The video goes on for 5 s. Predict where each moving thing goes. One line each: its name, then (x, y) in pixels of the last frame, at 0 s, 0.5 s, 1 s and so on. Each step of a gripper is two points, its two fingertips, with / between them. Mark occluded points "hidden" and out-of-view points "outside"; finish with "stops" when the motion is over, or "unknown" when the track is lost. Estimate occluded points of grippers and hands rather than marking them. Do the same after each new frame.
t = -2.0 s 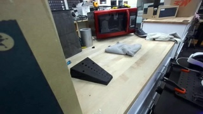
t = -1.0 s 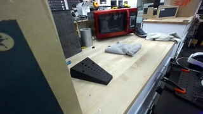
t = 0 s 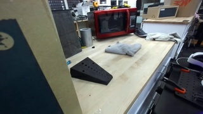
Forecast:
gripper: (138, 14)/(138, 16) (134, 14)/(135, 17) (128, 23)/(128, 26) (128, 32)/(128, 34) (125, 36)/(124, 38) (120, 39)/(118, 41) (119, 43)/(118, 45) (120, 43)/(120, 43) (121, 38)/(121, 38) (118, 35)/(118, 35) (114, 42)/(115, 43)

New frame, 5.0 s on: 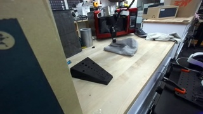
grey towel: (123, 47) (128, 47) (132, 47) (138, 47) (141, 48) (139, 47) (134, 43) (130, 38) (126, 38) (123, 46) (123, 50)
gripper: (114, 42)/(115, 43) (118, 44)/(118, 44) (143, 44)/(144, 44) (171, 33)/(172, 33) (170, 31)/(171, 31) (161, 34)/(162, 34) (147, 20)/(148, 20) (129, 3)/(129, 3) (119, 7)/(119, 7) (116, 24)/(116, 24) (115, 32)/(116, 32)

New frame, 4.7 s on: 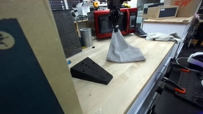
grey towel: (123, 50) (123, 50) (124, 53) (125, 55) (124, 61) (124, 62) (124, 62) (124, 62) (124, 62) (124, 62) (123, 55)
gripper: (115, 32)/(116, 32) (115, 32)/(116, 32) (115, 32)/(116, 32) (117, 43)/(118, 43) (121, 55)/(125, 54) (115, 41)/(125, 39) (112, 40)/(121, 41) (110, 48)/(118, 50) (113, 52)/(119, 54) (116, 55)/(118, 55) (115, 46)/(115, 46)

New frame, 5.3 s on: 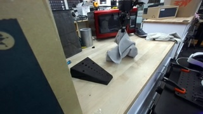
grey towel: (122, 48) (131, 37) (131, 32) (131, 31) (139, 31) (141, 43) stops
gripper: (122, 32)/(122, 32) (134, 19)/(134, 19) (130, 10)/(130, 10) (132, 7)/(132, 8) (143, 6)/(143, 6) outside/(142, 5) (129, 12)/(130, 17) (126, 31)/(130, 34) (126, 41)/(131, 44) (124, 46)/(130, 50) (124, 50)/(126, 52)

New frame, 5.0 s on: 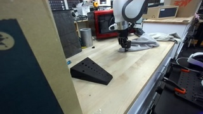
grey towel: (140, 44) (133, 47) (125, 51) (124, 52) stops
gripper: (124, 50)/(126, 52) (113, 52)/(114, 52) (98, 53)/(100, 54) (95, 39)/(99, 43) (103, 34)/(107, 38) (106, 36)/(109, 40) (103, 35)/(103, 40) (109, 37)/(107, 41) (110, 37)/(104, 41) (111, 41)/(104, 44) (110, 44)/(105, 46)

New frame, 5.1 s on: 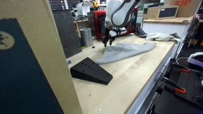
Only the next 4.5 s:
gripper: (110, 45)/(105, 47) (108, 46)/(107, 47) (112, 46)/(106, 47) (110, 47)/(106, 48) (108, 48)/(108, 48) (113, 45)/(110, 47) (117, 45)/(109, 48) (114, 44)/(106, 47) (112, 45)/(105, 48) (109, 48)/(106, 49)

